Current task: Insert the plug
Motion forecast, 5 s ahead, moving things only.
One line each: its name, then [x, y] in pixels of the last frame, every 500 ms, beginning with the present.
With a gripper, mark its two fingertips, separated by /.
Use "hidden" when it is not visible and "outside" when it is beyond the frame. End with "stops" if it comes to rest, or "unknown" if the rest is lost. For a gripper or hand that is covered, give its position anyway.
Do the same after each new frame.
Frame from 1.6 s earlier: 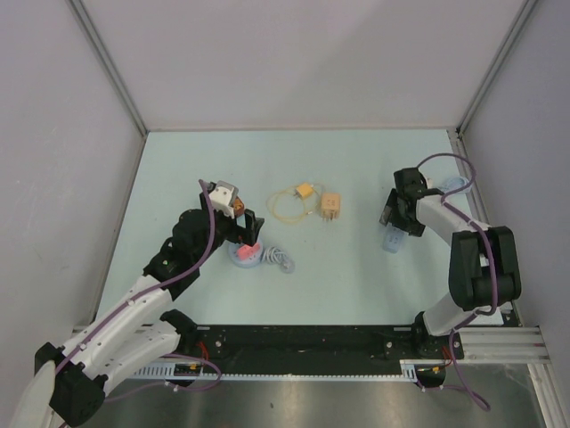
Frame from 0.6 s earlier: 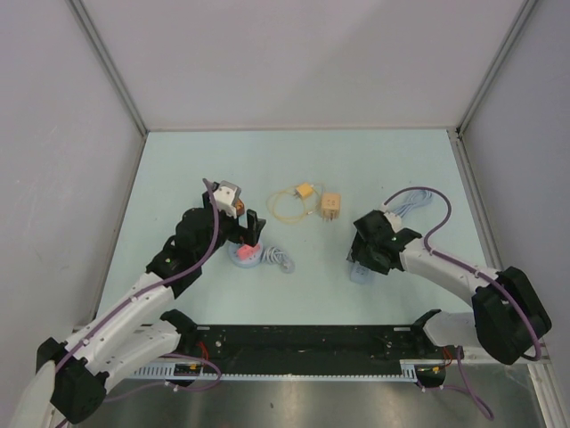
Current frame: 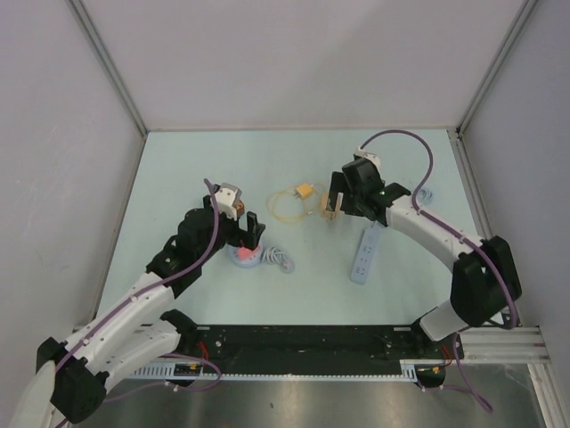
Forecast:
tan cube adapter: [330, 205] [332, 209] [333, 212] [331, 214] [328, 215] [329, 216] [331, 217] [333, 221] [330, 229] [331, 237] [335, 239]
robot's left gripper: [235, 214]/[263, 225] [232, 222]/[260, 232] [240, 228]/[266, 236] [268, 229]/[292, 235] [298, 214]/[321, 219] [309, 213]/[333, 217] [319, 212]/[333, 215] [323, 214]/[336, 226] [323, 221]/[329, 242] [326, 228]/[329, 250] [326, 227]/[329, 251]
robot's right gripper: [331, 204]/[361, 209] [319, 192]/[344, 195] [323, 203]/[338, 204] [323, 196]/[340, 199] [321, 202]/[337, 208] [322, 205]/[336, 212] [324, 203]/[337, 211] [325, 202]/[348, 213] [338, 215]/[358, 224] [329, 228]/[347, 236] [323, 232]/[335, 238]

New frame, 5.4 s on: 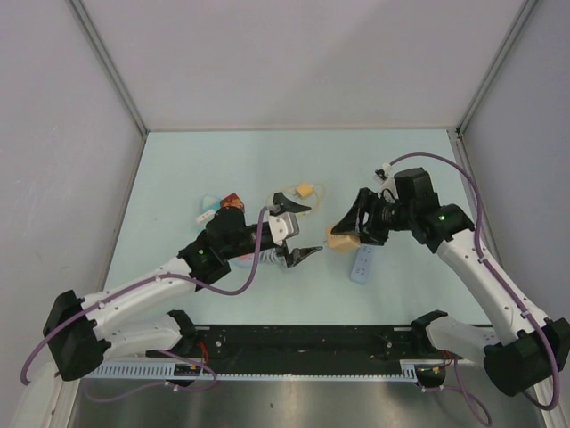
tan cube adapter: [343, 239] [368, 241] [369, 247] stops
robot's left gripper: [311, 210]/[322, 245] [242, 180]/[274, 198] [217, 184]/[253, 192] stops
robot's right gripper: [334, 231]/[348, 238] [359, 233]/[378, 239] [361, 240]/[380, 246] [364, 236]/[382, 243] [366, 237]/[384, 244] [366, 239]/[384, 246] [364, 237]/[382, 244] [365, 236]/[383, 244] [368, 237]/[386, 245] [364, 236]/[382, 243] [363, 238]/[381, 245]

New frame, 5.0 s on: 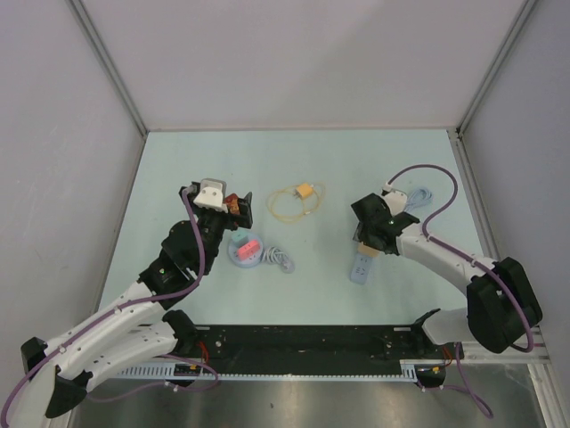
robot's right gripper: [363, 238]/[381, 245] [364, 236]/[382, 243] [362, 244]/[380, 250] [360, 245]/[379, 251] [361, 244]/[379, 251] [357, 251]/[381, 259] [359, 241]/[387, 253] [362, 249]/[377, 254] stops

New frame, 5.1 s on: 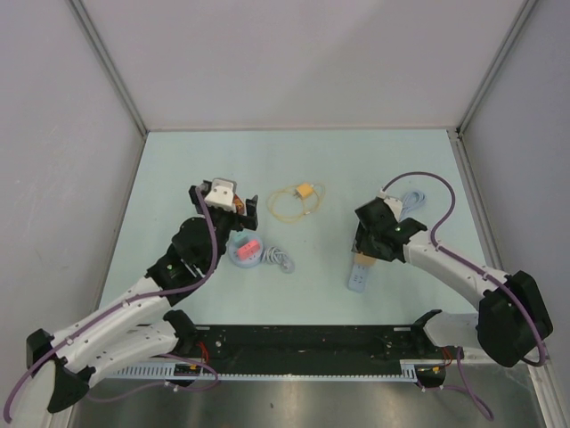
tan cube adapter: [365, 255] [366, 247] [366, 242] stops
yellow charger plug with cable: [304, 191] [304, 191] [304, 191] [304, 191] [304, 191] [300, 186] [294, 189] [294, 214] [301, 224] [305, 228] [323, 238]
robot's left gripper: [220, 187]/[255, 195] [244, 188]/[276, 198] [272, 173]/[299, 184] [283, 177]/[303, 191] [296, 190]/[307, 200] [298, 196]/[306, 204] [281, 169]/[290, 180] [285, 214]/[292, 227] [298, 219]/[304, 234] [302, 219]/[308, 234] [296, 213]/[310, 244]
robot's right gripper: [359, 248]/[377, 253] [359, 238]/[377, 242] [368, 210]/[398, 216] [374, 225]/[405, 228] [375, 228]/[406, 231] [372, 231]/[402, 234] [350, 228]/[377, 234] [327, 201]/[347, 206] [304, 212]/[319, 216] [302, 220]/[307, 221] [315, 231]/[321, 232]

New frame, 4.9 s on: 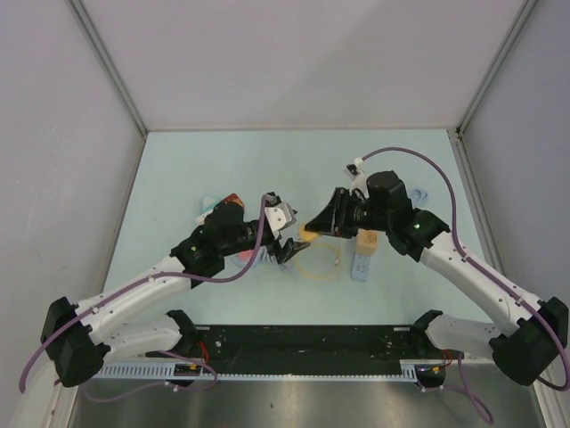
yellow charger plug with cable: [309, 233] [356, 251] [365, 260] [366, 262] [365, 264] [364, 265] [362, 267] [361, 270] [361, 270] [362, 265] [360, 265]
robot's left gripper: [298, 214]/[310, 243] [290, 207]/[307, 237] [288, 212]/[308, 238] [306, 242]/[323, 261] [325, 267]/[332, 275] [318, 281]/[318, 281] [305, 289]/[309, 293] [298, 257]/[316, 275] [249, 210]/[279, 225] [227, 206]/[259, 216] [225, 203]/[257, 212]
robot's right gripper: [308, 227]/[313, 228] [351, 243]/[358, 245] [365, 253]/[373, 255] [365, 254]/[373, 256] [365, 255]/[373, 257] [364, 255]/[372, 257] [359, 260]/[367, 261] [358, 263]/[366, 264] [359, 262]/[367, 264] [362, 256]/[369, 258] [357, 257]/[365, 259]

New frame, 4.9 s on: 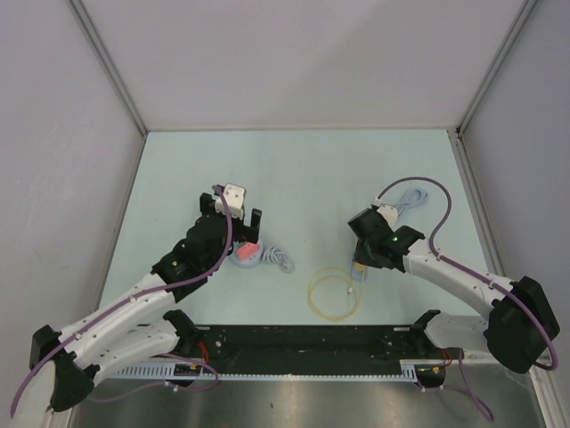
robot's left gripper: [225, 204]/[257, 213] [224, 202]/[257, 212] [223, 202]/[256, 211] [222, 201]/[254, 210] [220, 201]/[253, 210] [219, 201]/[253, 209] [212, 195]/[247, 201] [165, 184]/[202, 179] [104, 197]/[144, 184] [91, 200]/[133, 185] [85, 201]/[127, 186]
robot's right gripper: [358, 257]/[366, 259] [359, 260]/[367, 262] [359, 259]/[367, 261] [358, 260]/[366, 262] [356, 262]/[364, 264] [357, 263]/[364, 264] [344, 233]/[376, 239] [400, 179]/[433, 192] [428, 158]/[464, 173] [432, 151]/[470, 166] [435, 151]/[472, 166]

